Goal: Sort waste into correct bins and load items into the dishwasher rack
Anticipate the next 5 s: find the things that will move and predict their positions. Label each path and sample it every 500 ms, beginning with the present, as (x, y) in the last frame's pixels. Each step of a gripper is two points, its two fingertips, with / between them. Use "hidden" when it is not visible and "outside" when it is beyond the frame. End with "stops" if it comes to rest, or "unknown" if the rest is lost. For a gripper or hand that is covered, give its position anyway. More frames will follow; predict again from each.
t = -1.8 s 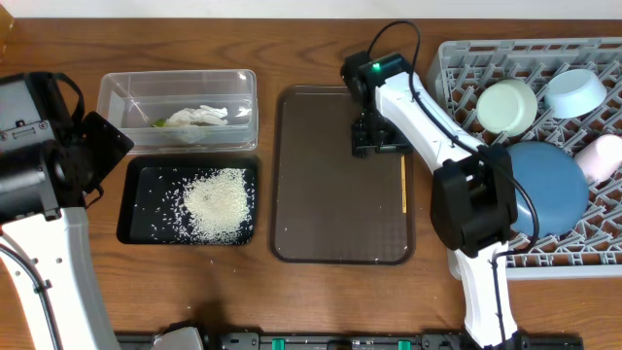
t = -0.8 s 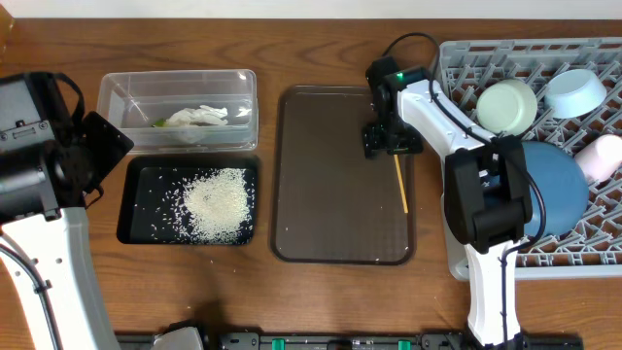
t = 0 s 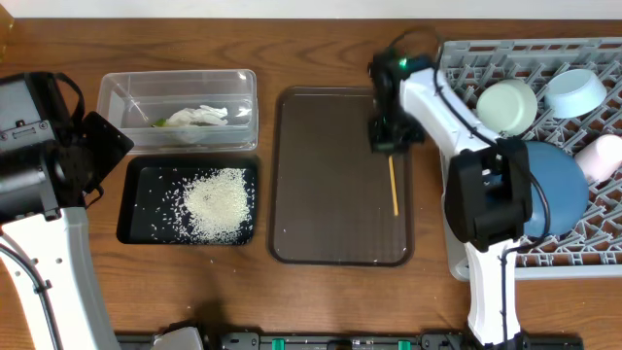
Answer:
wooden chopstick: (391, 157) (448, 114) (476, 97) (467, 112) hidden hidden hidden hidden hidden hidden hidden
right gripper: (385, 150)/(395, 149) (444, 104)/(452, 103) (473, 85)/(480, 85) (465, 103)/(476, 103) (475, 118)/(498, 121) (483, 172)/(508, 162) (466, 255)/(482, 220) (466, 255)/(484, 222) (471, 259)/(495, 227) (456, 229)/(504, 231) (444, 209)/(492, 210)

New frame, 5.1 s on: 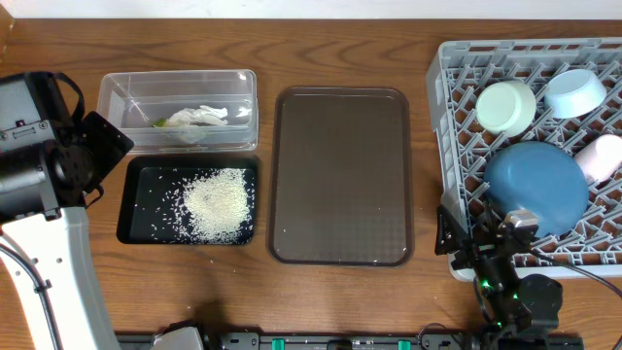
left gripper: (95, 124)/(124, 152) (95, 124)/(124, 152) (95, 124)/(124, 152) (95, 124)/(124, 152) (95, 124)/(124, 152) (95, 124)/(124, 152) (97, 129)/(128, 157) (110, 151)/(144, 180) (161, 177)/(201, 211) (170, 197)/(218, 205) (163, 197)/(218, 200)
right gripper: (441, 206)/(489, 204) (431, 209)/(484, 199) (442, 205)/(496, 199) (452, 201)/(508, 198) (460, 197)/(518, 197) stops

